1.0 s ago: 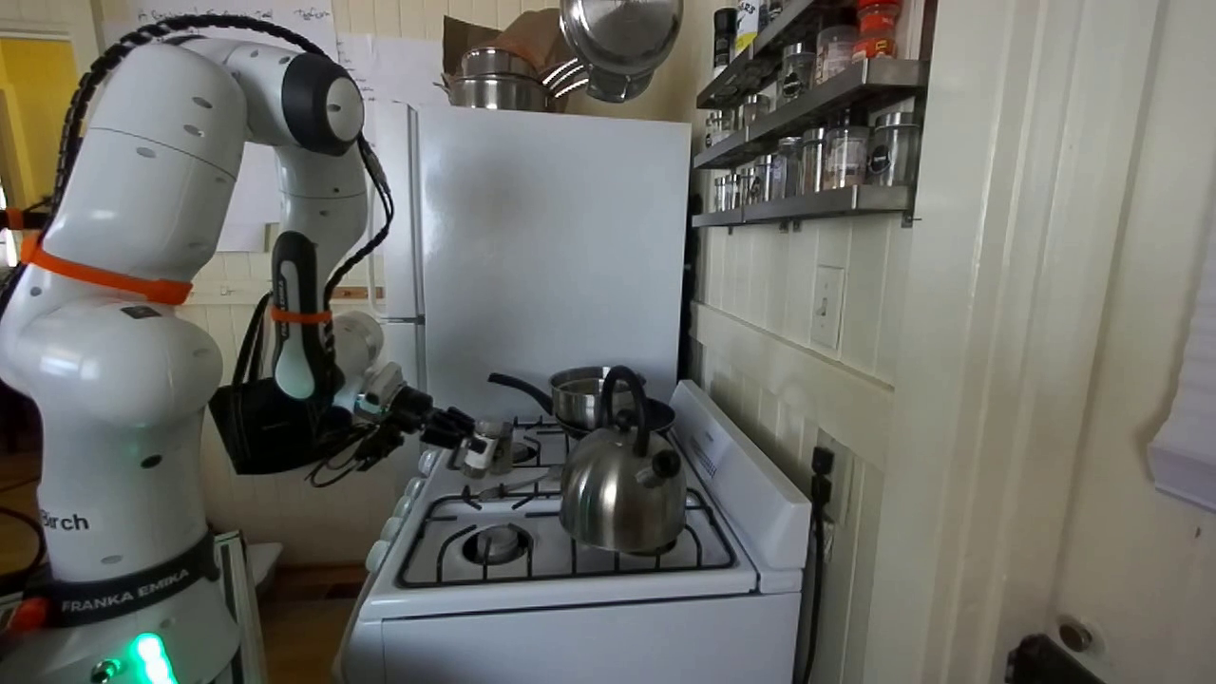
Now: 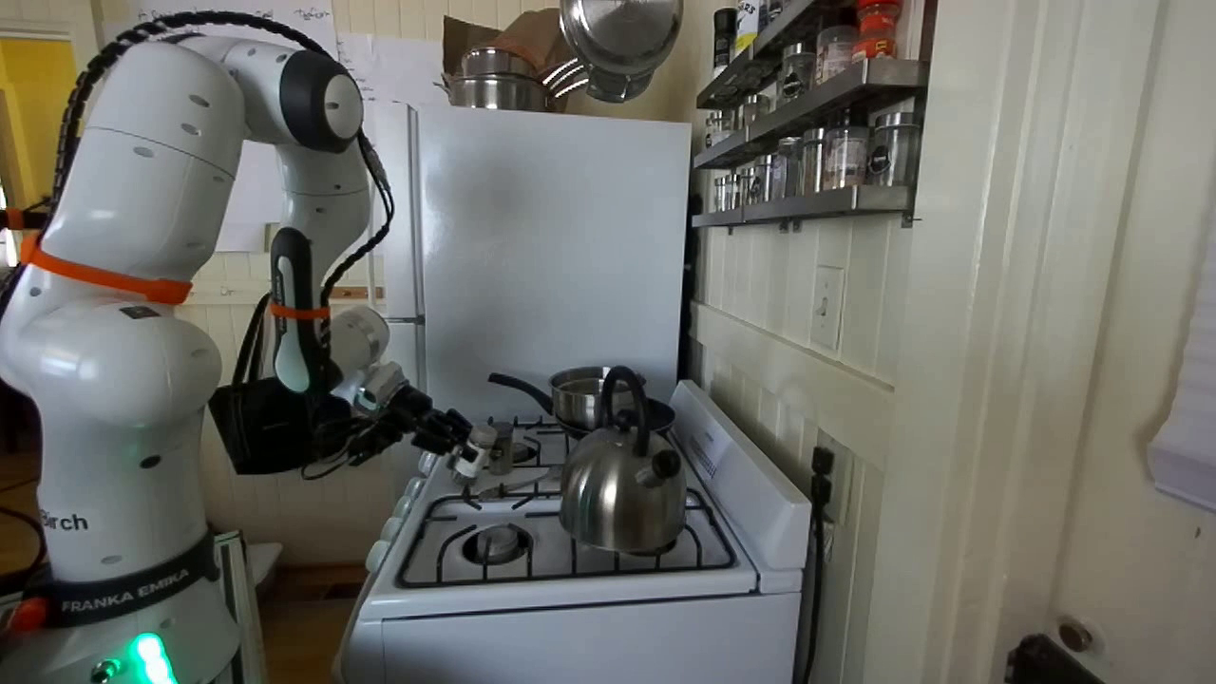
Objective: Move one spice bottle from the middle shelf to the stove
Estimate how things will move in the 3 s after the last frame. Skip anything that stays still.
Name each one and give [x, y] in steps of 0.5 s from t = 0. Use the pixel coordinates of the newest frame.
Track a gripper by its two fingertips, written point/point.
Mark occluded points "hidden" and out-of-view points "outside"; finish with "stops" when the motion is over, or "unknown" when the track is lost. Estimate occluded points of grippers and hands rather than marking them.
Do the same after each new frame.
small spice bottle with white label: [475, 452] [477, 461] [479, 470] stops
gripper: [476, 454]/[484, 446] [466, 459]/[480, 444] [461, 462]/[478, 444] [426, 463]/[445, 441] [383, 416]/[409, 393] [350, 345]/[384, 323] [315, 271]/[349, 243]

